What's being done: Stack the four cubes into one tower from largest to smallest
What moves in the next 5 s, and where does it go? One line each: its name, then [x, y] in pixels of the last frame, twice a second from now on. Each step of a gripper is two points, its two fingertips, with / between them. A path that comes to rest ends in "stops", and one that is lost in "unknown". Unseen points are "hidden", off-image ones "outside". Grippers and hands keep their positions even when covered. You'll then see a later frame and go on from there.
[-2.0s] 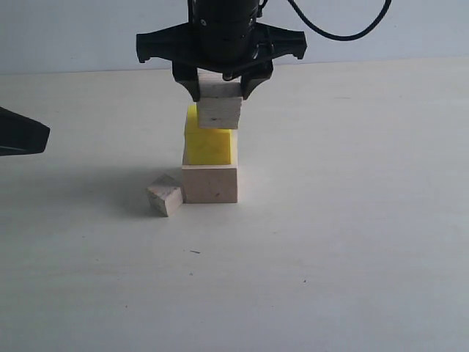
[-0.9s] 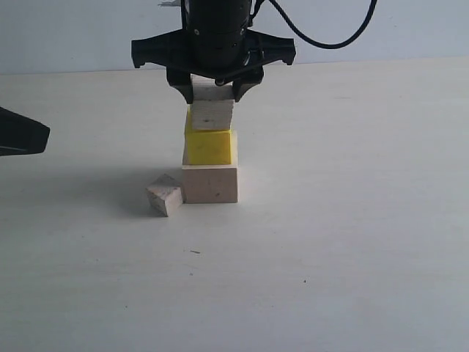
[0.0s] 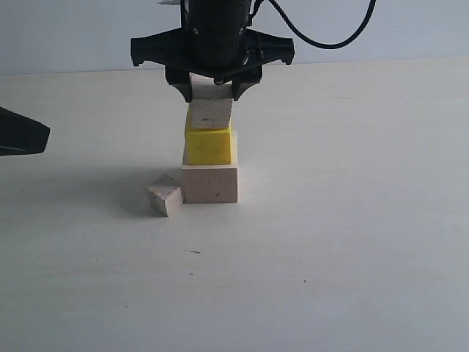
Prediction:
robot's left gripper: [47, 139]/[48, 140] [47, 139]/[48, 140] [47, 139]/[48, 140] [47, 139]/[48, 140] [47, 139]/[48, 140] [49, 145]/[49, 145] [59, 149]/[60, 150] [130, 188]/[149, 203] [130, 192]/[163, 213] [131, 178]/[165, 198] [138, 166]/[171, 186]
robot's right gripper: [189, 96]/[234, 96] [176, 95]/[230, 97] [174, 96]/[229, 98] [173, 91]/[228, 94] [192, 55]/[241, 55] outside [437, 67]/[437, 67] outside outside outside outside

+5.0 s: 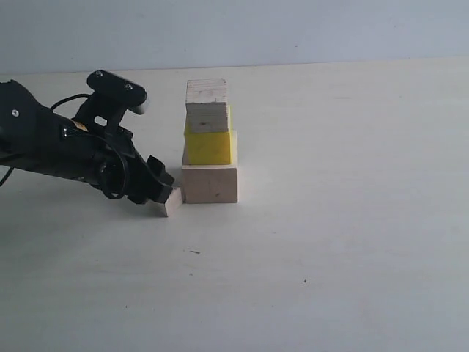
small wooden cube: [165, 195] [165, 195] [165, 195] [165, 195] [163, 196] [158, 197] [114, 158] [111, 82] [156, 35] [194, 46] [206, 65]
robot's left gripper: [138, 166]/[171, 186] [139, 183]/[171, 202] [142, 182]/[174, 202] [146, 179]/[178, 198] [151, 183]/[174, 197] [151, 187]/[174, 202] [96, 153]/[118, 167] [84, 50]/[96, 74] [161, 18]/[164, 46] [198, 32]/[201, 57] [202, 39]/[205, 65]

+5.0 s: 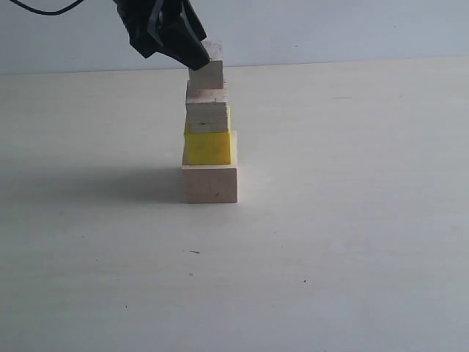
small wooden cube: [206, 65] [206, 66] [208, 71] [208, 73] [209, 75] [207, 74] [204, 74] stops
robot's left gripper: [202, 39]/[205, 65] [202, 40]/[205, 65] [203, 45]/[207, 70] [204, 49]/[208, 73] [204, 51]/[207, 74] [204, 51]/[207, 75] [200, 46]/[204, 71] [201, 53]/[203, 77] [201, 52]/[203, 78] [200, 45]/[204, 84] outside/[183, 19]

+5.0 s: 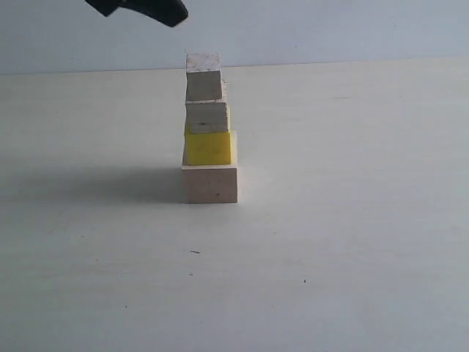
robot's left gripper: outside/[183, 19] outside outside outside outside outside outside outside outside outside outside

